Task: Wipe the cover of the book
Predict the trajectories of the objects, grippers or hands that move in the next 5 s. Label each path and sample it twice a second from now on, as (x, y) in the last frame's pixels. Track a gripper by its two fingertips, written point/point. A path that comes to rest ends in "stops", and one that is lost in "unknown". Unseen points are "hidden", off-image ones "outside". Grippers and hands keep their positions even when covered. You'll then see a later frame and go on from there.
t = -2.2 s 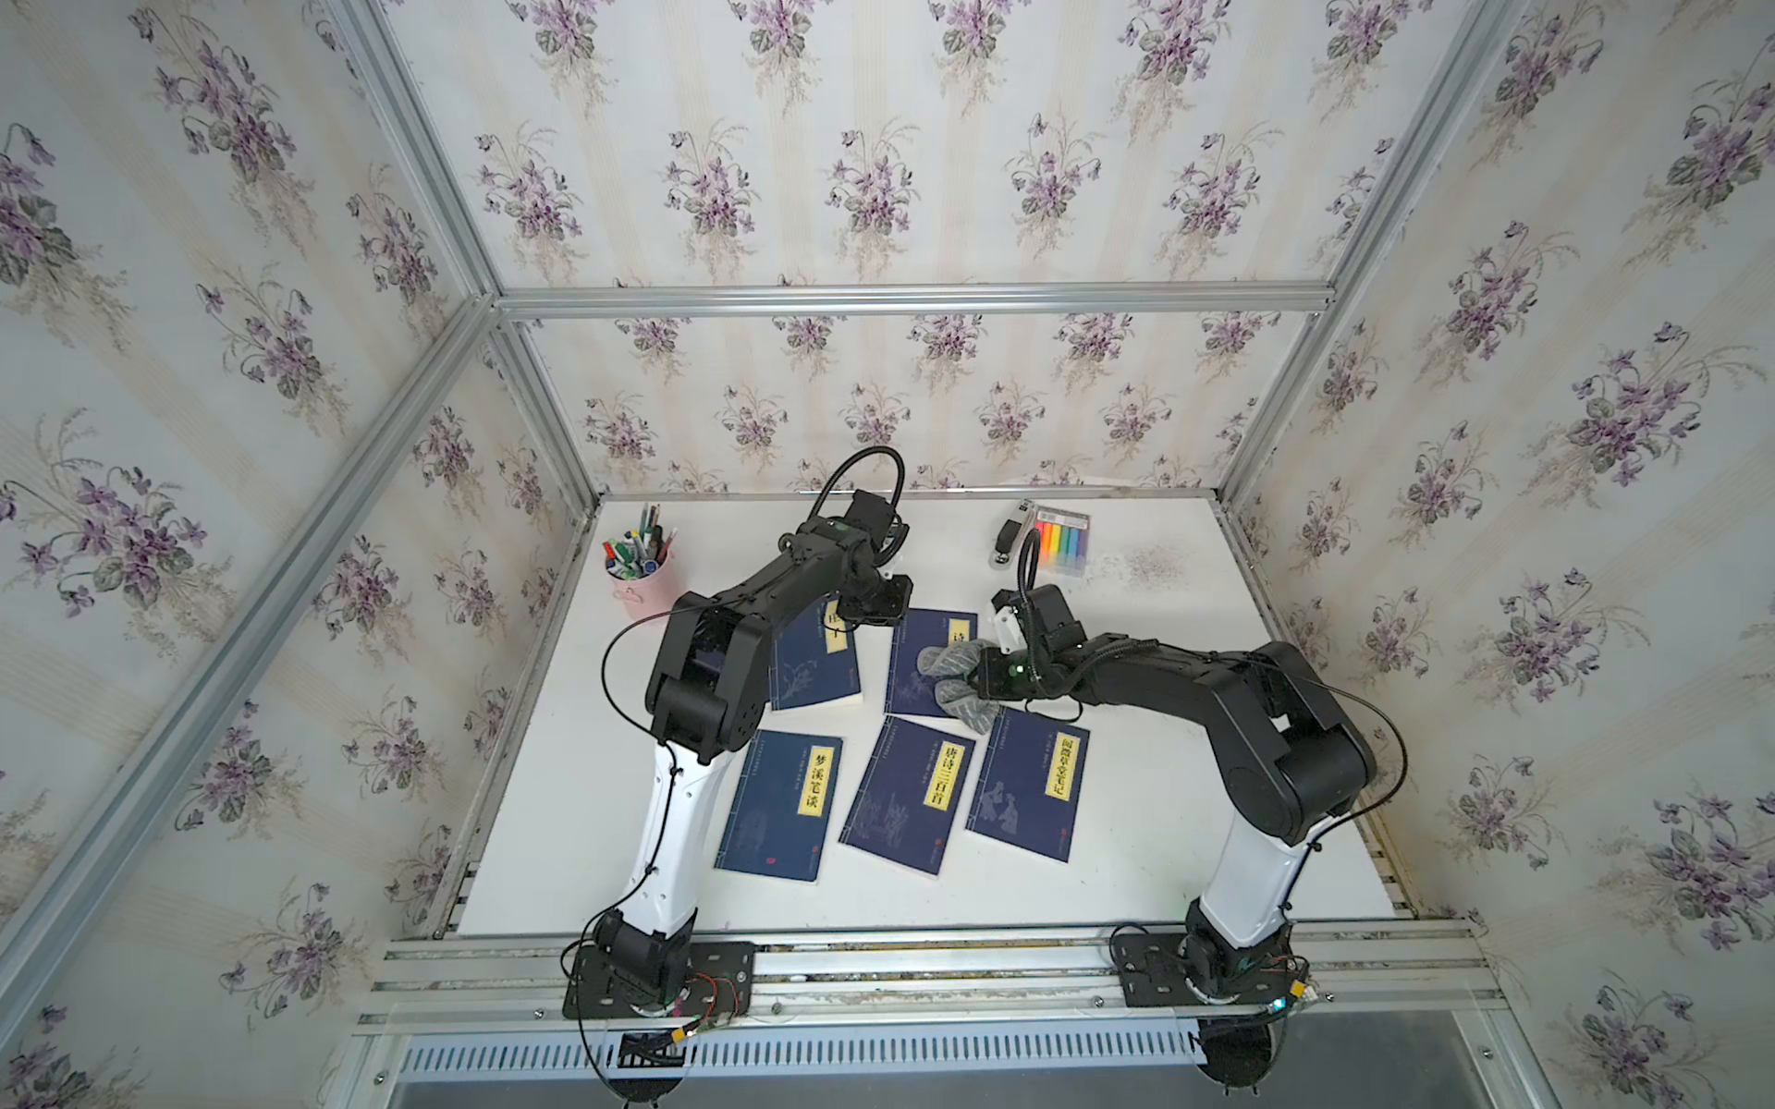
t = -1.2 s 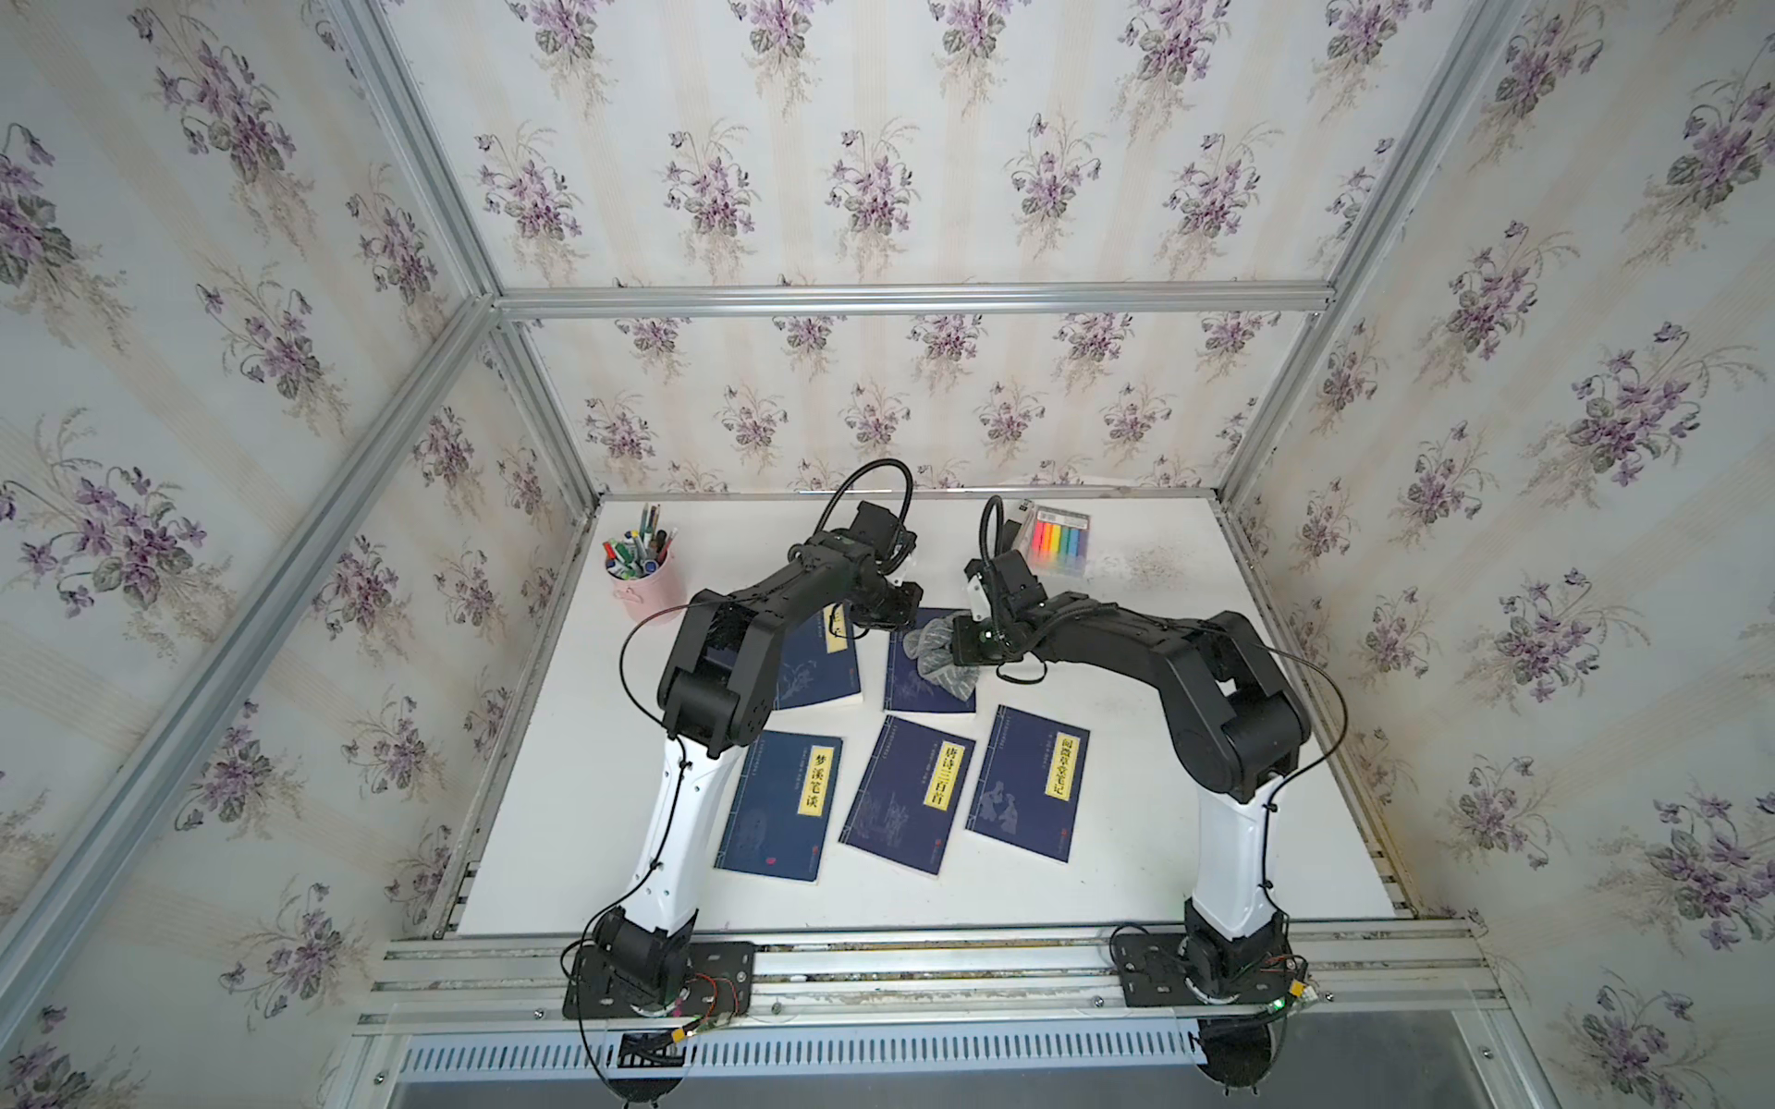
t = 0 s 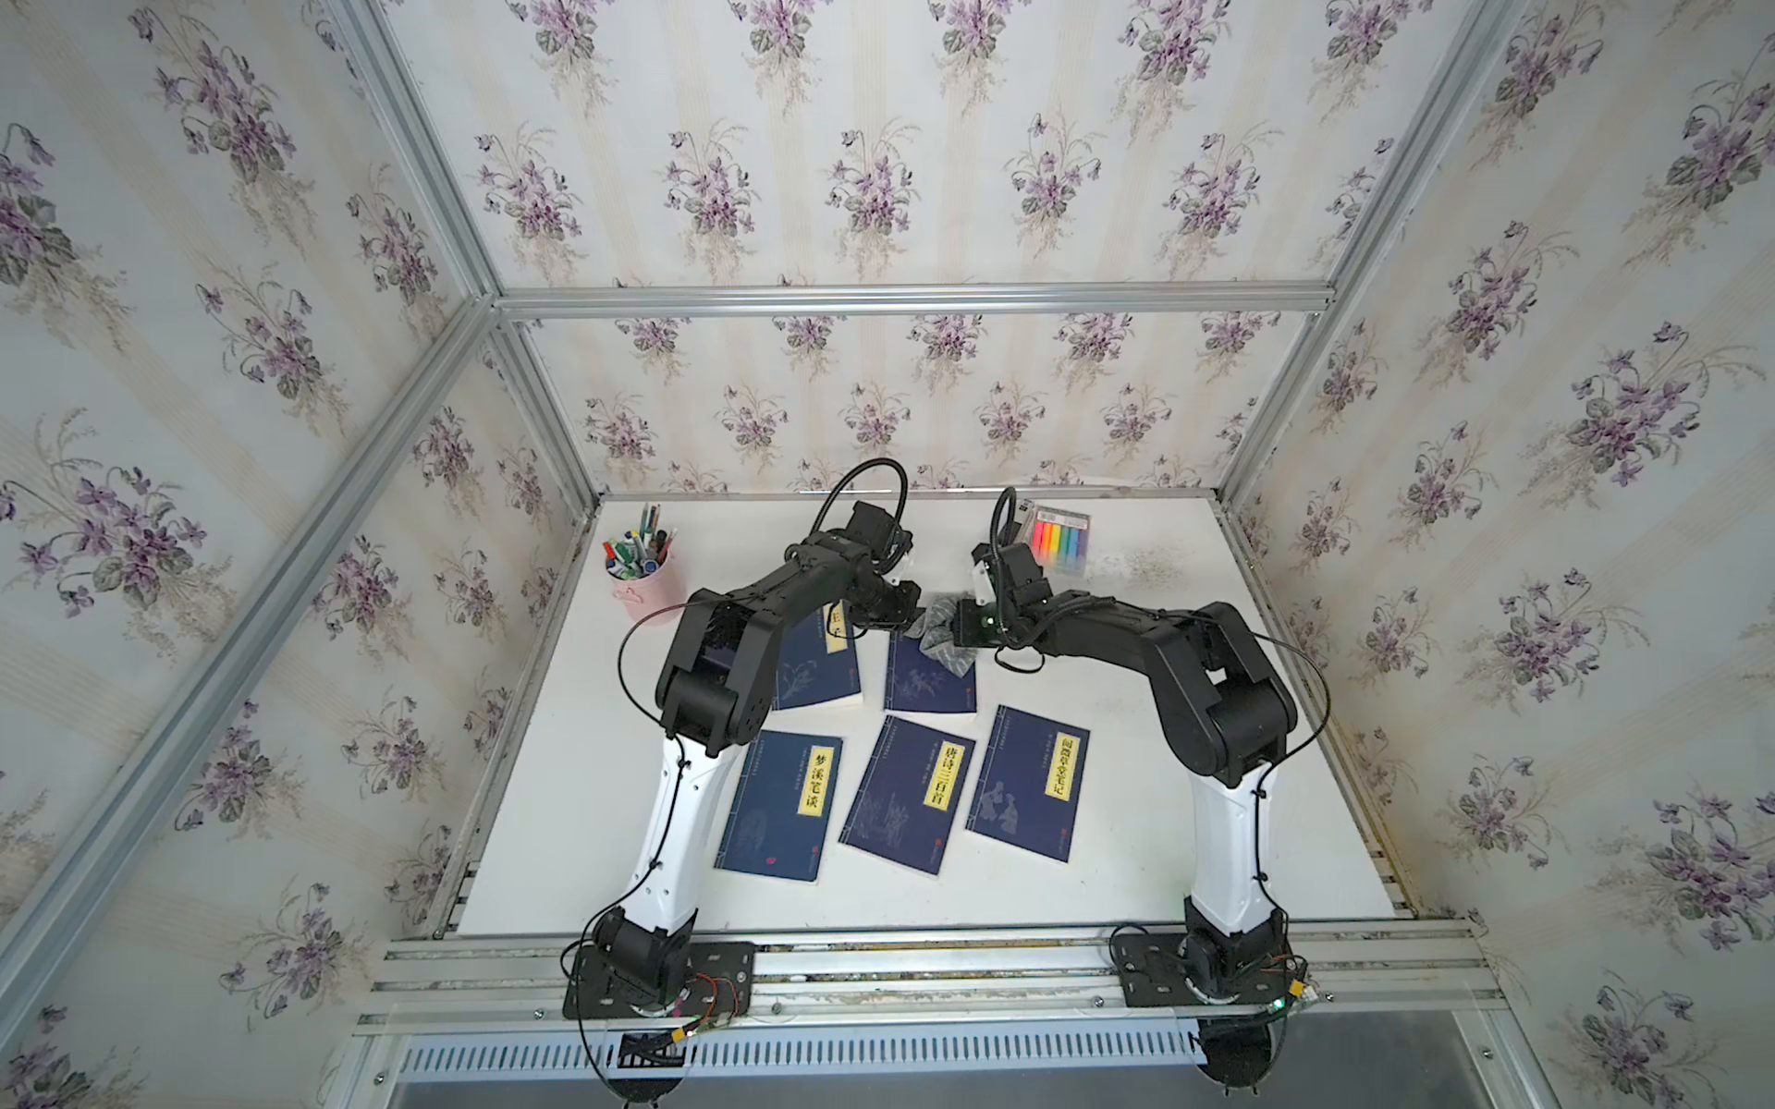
grey cloth: (943, 629) (952, 655) (943, 663) (940, 639) (916, 679) (910, 688) (916, 674) (925, 653) (915, 656) (930, 643) (929, 642)
robot's right gripper: (955, 628)/(956, 628) (968, 667)/(969, 667) (953, 653)/(954, 653) (961, 634)/(962, 634) (933, 682)/(934, 681) (927, 693)/(929, 692) (950, 651)/(951, 651) (949, 637)/(950, 637) (921, 671)/(922, 671) (952, 632)/(953, 632) (911, 662)/(912, 661)

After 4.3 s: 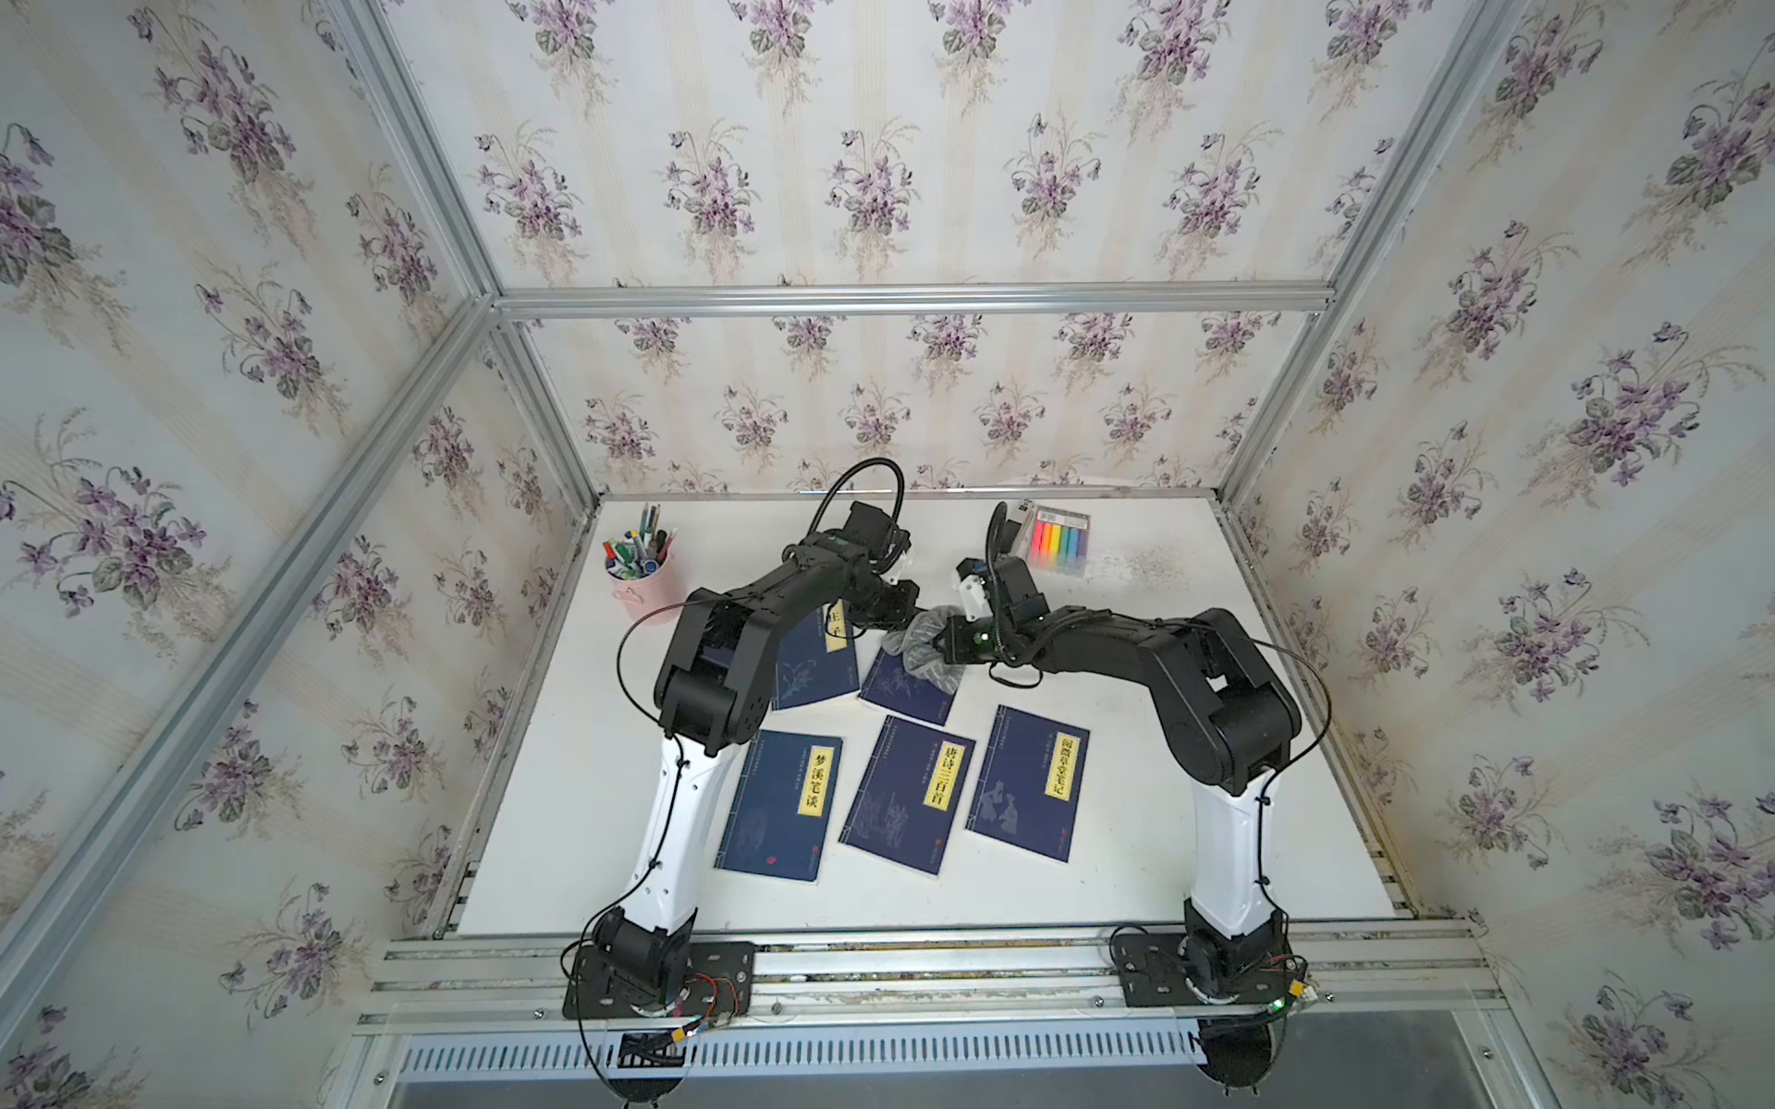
grey cloth: (926, 646) (935, 638) (921, 649) (907, 660) (935, 632) (951, 621) (956, 622) (954, 635) (952, 638) (951, 640) (938, 648)
robot's left gripper: (910, 629)/(910, 629) (910, 629)/(910, 629) (912, 629)/(912, 629) (911, 629)/(911, 629) (911, 629)/(911, 629) (911, 629)/(911, 629) (903, 630)/(930, 631) (905, 623)/(933, 619) (895, 604)/(921, 599) (925, 615)/(949, 614) (887, 617)/(917, 618)
robot's right gripper: (940, 645)/(941, 645) (944, 637)/(945, 637) (902, 675)/(903, 675) (916, 670)/(917, 670) (943, 631)/(944, 631) (963, 616)/(964, 616) (963, 617)/(964, 617) (967, 626)/(968, 626) (970, 640)/(972, 640) (957, 624)/(959, 624) (940, 627)/(945, 628)

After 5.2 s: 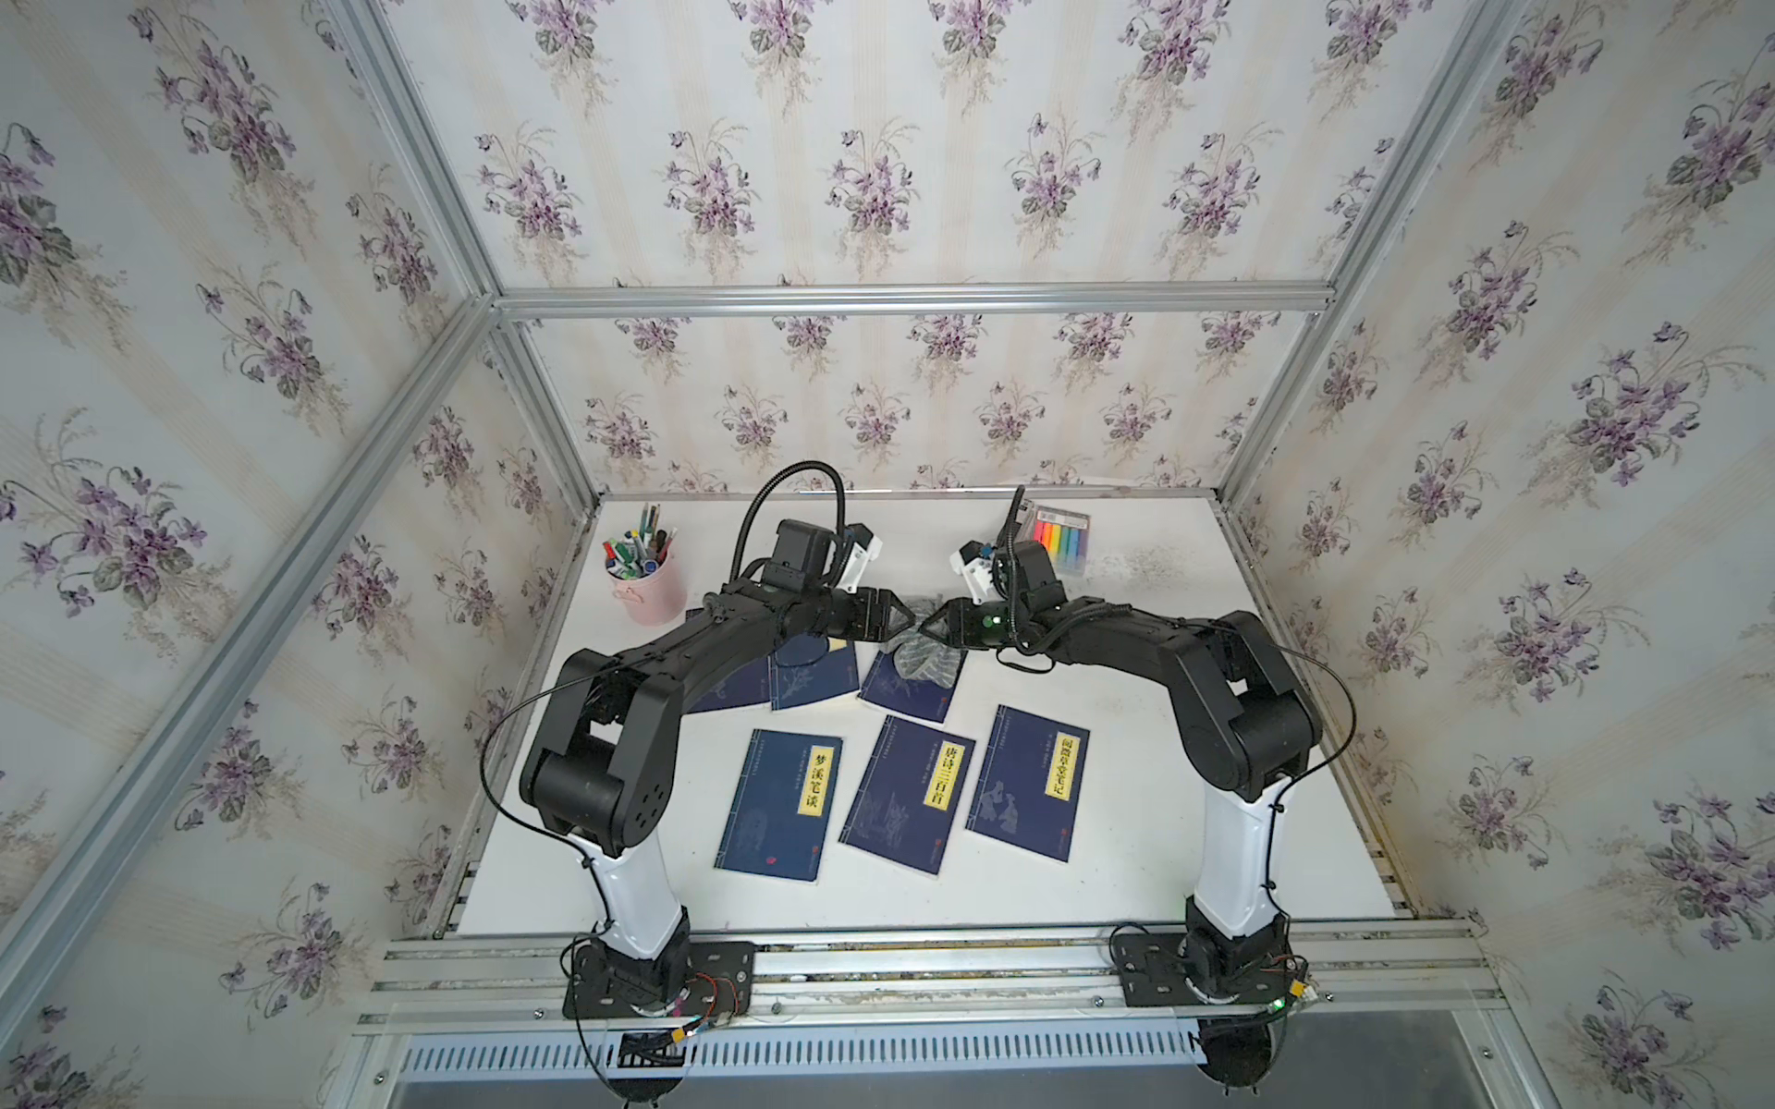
grey cloth: (929, 654) (929, 649) (932, 652) (929, 654) (929, 652) (901, 642) (876, 649) (874, 657) (889, 662) (894, 636) (900, 626)
robot's left gripper: (881, 617)/(913, 619) (877, 621)/(912, 627) (911, 630)/(950, 652) (903, 605)/(946, 630) (904, 636)/(943, 660) (905, 634)/(915, 638) (870, 641)/(876, 642) (869, 661)/(871, 662) (889, 667)/(891, 667) (892, 638)/(894, 638) (900, 623)/(902, 623)
robot's right gripper: (923, 626)/(935, 627) (944, 619)/(963, 621) (1002, 637)/(1022, 641) (1006, 648)/(1026, 652) (1005, 650)/(1026, 654) (1007, 651)/(1026, 655) (966, 654)/(983, 655) (954, 642)/(972, 644) (967, 620)/(977, 621) stops

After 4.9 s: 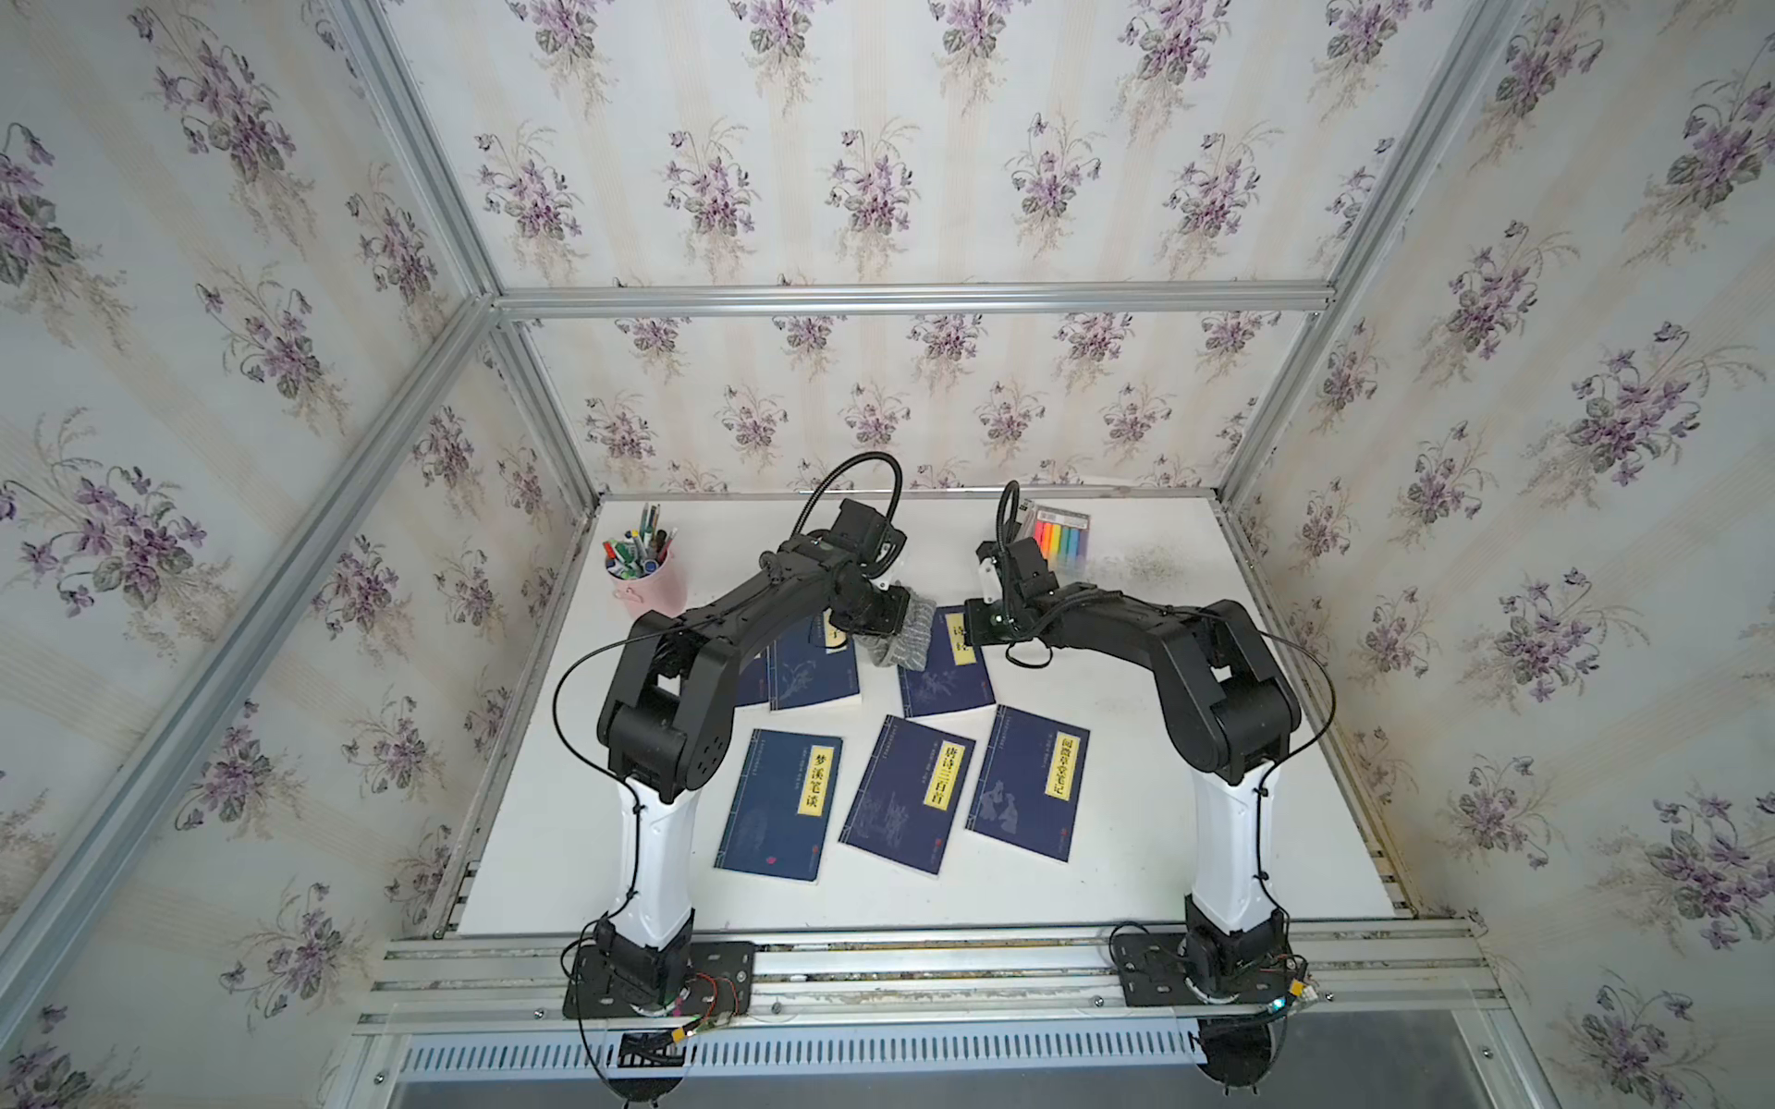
grey cloth: (899, 629) (905, 619) (912, 641) (924, 671) (924, 674) (924, 694) (924, 665) (919, 633) (912, 640) (919, 657) (932, 669)
robot's left gripper: (898, 627)/(900, 627) (903, 611)/(904, 611) (908, 647)/(909, 647) (920, 682)/(922, 682) (922, 681)/(922, 681) (920, 704)/(921, 705) (922, 677)/(923, 678) (915, 629)/(916, 629) (908, 650)/(909, 650) (909, 654)/(910, 654) (930, 684)/(931, 685)

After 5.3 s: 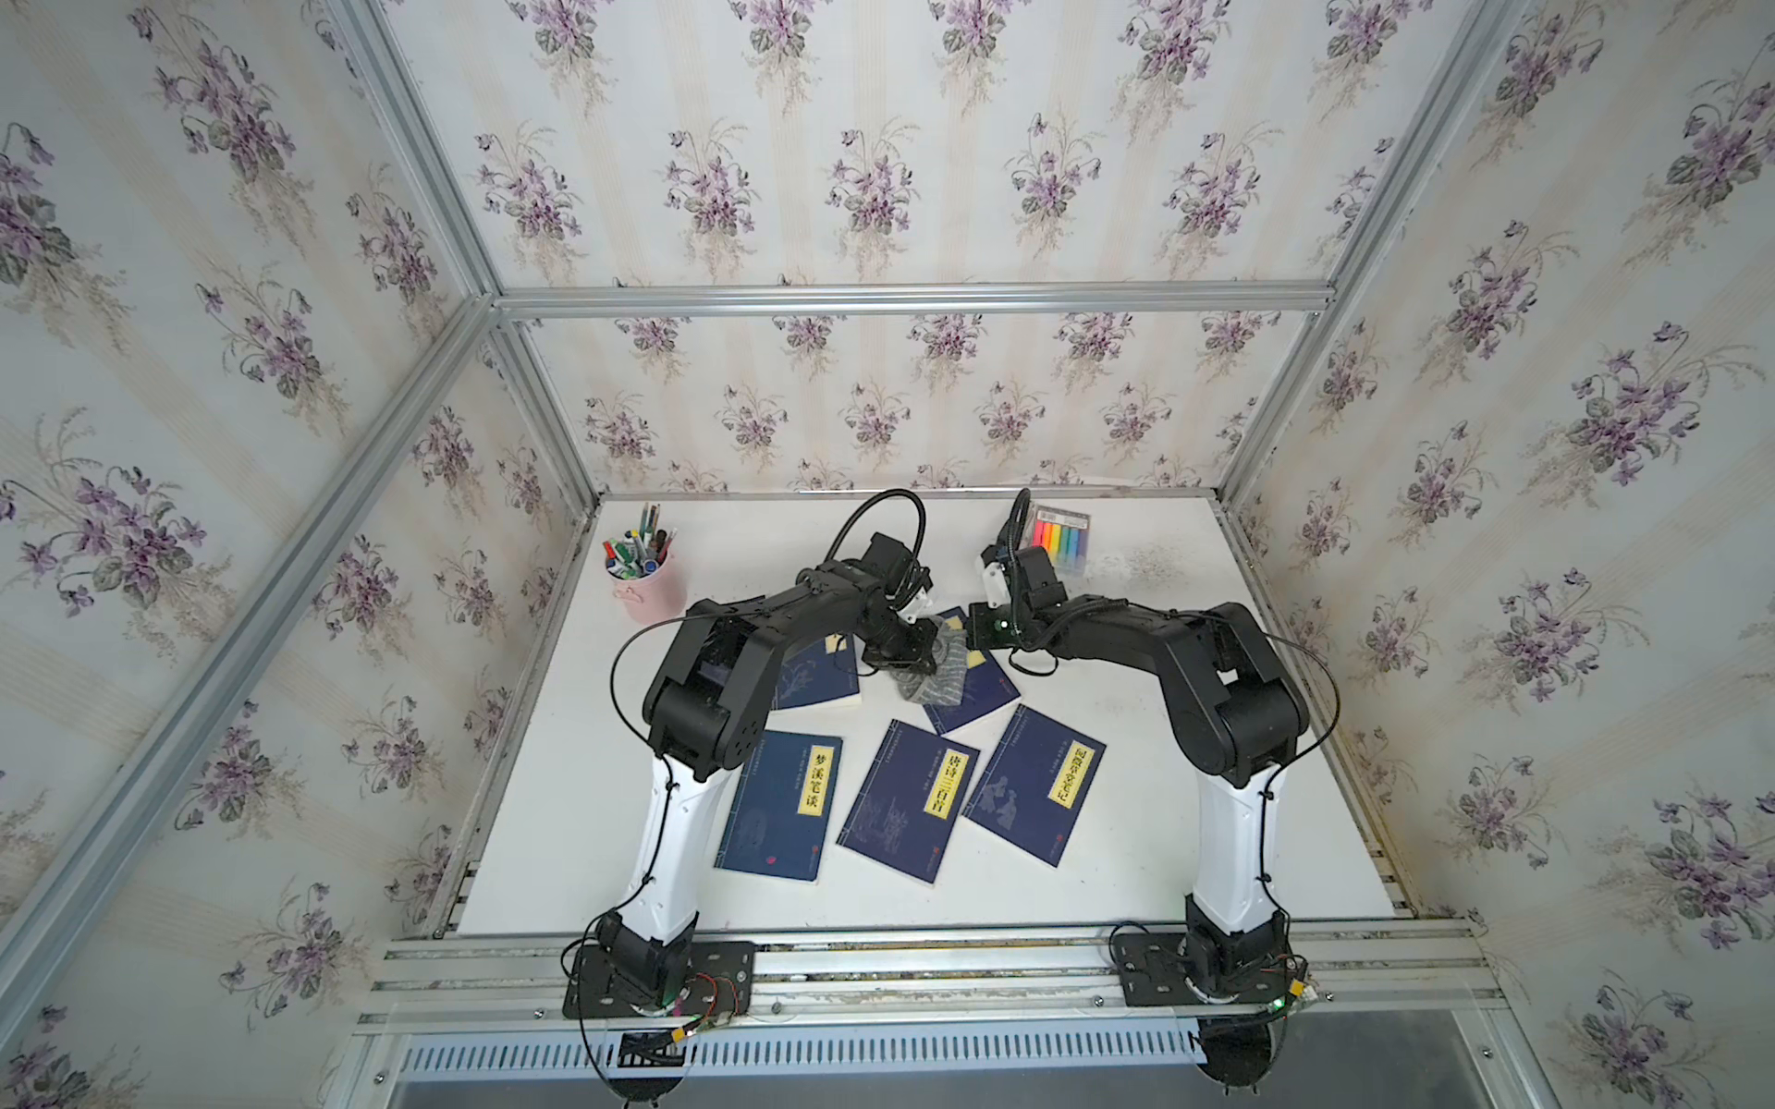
grey cloth: (932, 663) (921, 635) (938, 671) (945, 684) (927, 650) (895, 621) (881, 636) (887, 650) (914, 658) (926, 660) (931, 662)
navy book with short yellow label: (957, 671) (957, 671) (972, 673) (978, 667) (969, 653) (960, 646) (931, 631) (913, 621) stops
robot's left gripper: (930, 670)/(931, 670) (914, 641)/(915, 641) (944, 689)/(945, 690) (945, 693)/(946, 694) (918, 649)/(919, 649) (891, 621)/(893, 621) (878, 635)/(879, 635) (885, 648)/(886, 648) (913, 655)/(915, 656) (919, 653)/(924, 654) (916, 657)/(933, 660)
robot's right gripper: (966, 632)/(966, 632) (966, 632)/(966, 632) (964, 631)/(964, 631) (984, 641)/(992, 642) (1011, 669)/(1036, 671) (991, 674)/(1013, 677) (940, 662)/(959, 664) (935, 650)/(956, 652) (923, 643)/(941, 646) (922, 641)/(930, 644) (924, 643)/(924, 643)

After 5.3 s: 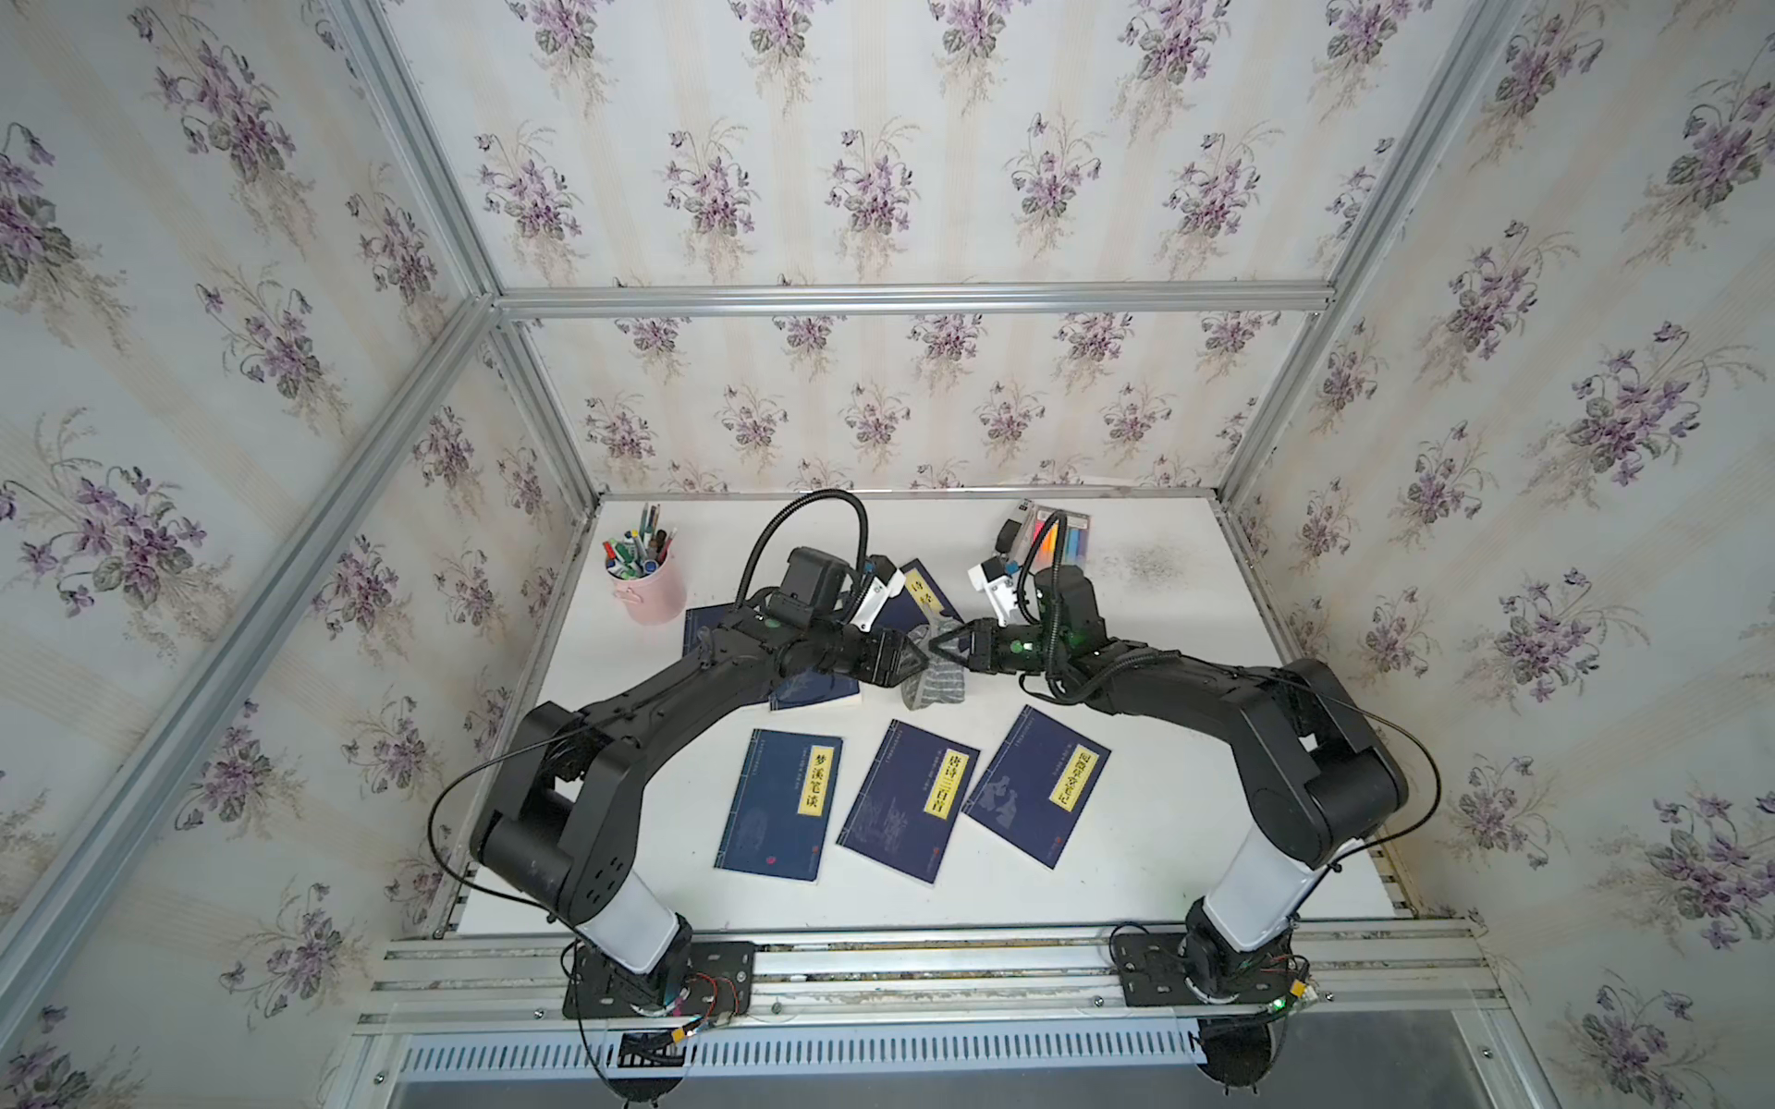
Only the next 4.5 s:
grey cloth: (935, 663) (968, 671) (1006, 685) (1079, 685) (1094, 685) (1104, 684) (1117, 681) (1120, 675) (1098, 666) (1057, 699)
navy book with long yellow label: (1037, 785) (1037, 785) (1037, 785) (1037, 785) (1037, 785) (1038, 785) (1038, 771) (1031, 711) (1026, 693) (1023, 693)
robot's left gripper: (898, 655)/(927, 663) (871, 700)/(906, 712) (884, 789)/(916, 812) (987, 819)/(1009, 841) (1032, 847)/(1039, 855) (1028, 870)/(1034, 877) (1062, 859)/(1071, 869) (1052, 760)/(1063, 767) (1022, 669)/(1034, 677) (1001, 631)/(1013, 635)
robot's right gripper: (933, 644)/(933, 644) (973, 649)/(973, 649) (1012, 670)/(1012, 670) (1085, 669)/(1085, 669) (1102, 667)/(1102, 667) (1103, 673)/(1103, 673) (1125, 670)/(1125, 670) (1130, 665)/(1131, 665) (1104, 647)/(1104, 647) (1069, 682)/(1070, 682)

